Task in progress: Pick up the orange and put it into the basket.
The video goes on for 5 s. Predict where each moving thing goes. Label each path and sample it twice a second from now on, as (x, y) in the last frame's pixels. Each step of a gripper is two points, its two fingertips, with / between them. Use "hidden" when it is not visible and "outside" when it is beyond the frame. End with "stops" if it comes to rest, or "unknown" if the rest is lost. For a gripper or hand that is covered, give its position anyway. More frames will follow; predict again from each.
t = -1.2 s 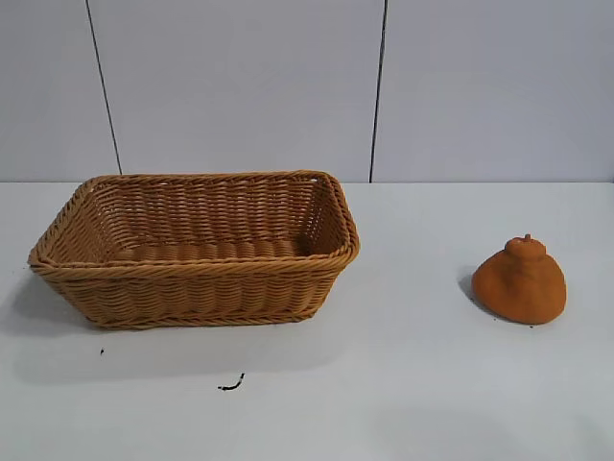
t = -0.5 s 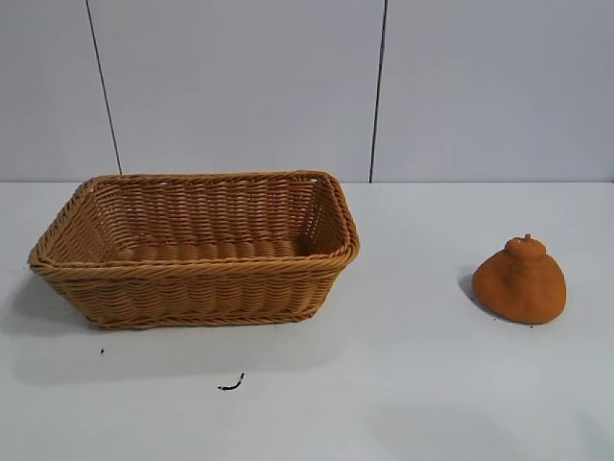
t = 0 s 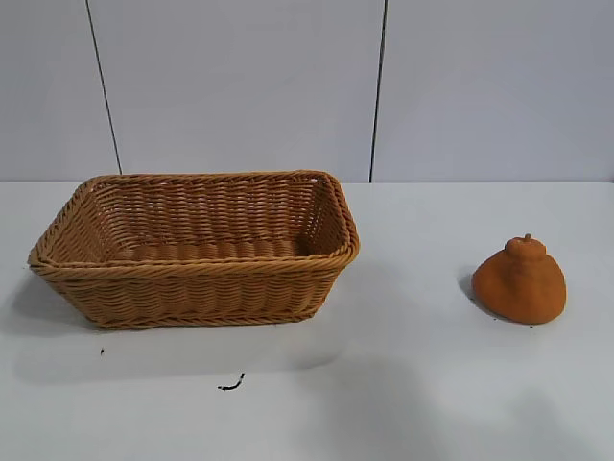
orange with knobby top: (519, 281) (519, 281) (519, 281) (520, 279) (523, 238) (513, 142) (429, 102) (300, 139) (222, 220) (227, 251) (232, 254)
black robot gripper: outside outside (495, 254)/(588, 266) (508, 265)/(573, 266) (523, 241)/(557, 227) (511, 145)/(547, 128) (427, 104)/(463, 85) (299, 143)/(330, 125) (220, 227)/(246, 211) (195, 230)/(260, 221) (206, 112)/(295, 110)

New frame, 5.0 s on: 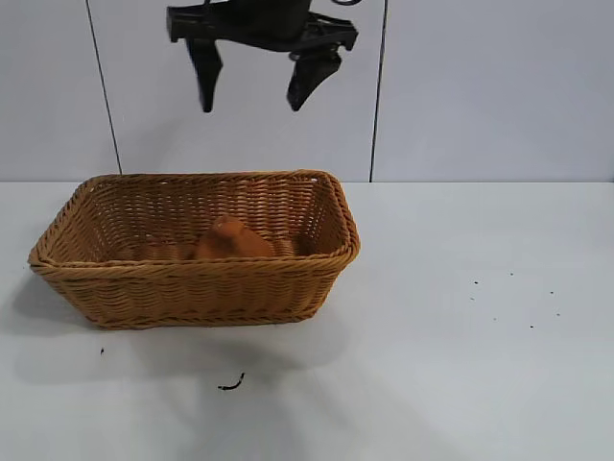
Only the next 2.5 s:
black robot gripper: (206, 112)/(295, 110) (370, 96)/(448, 97) (446, 92)/(525, 96) outside outside outside

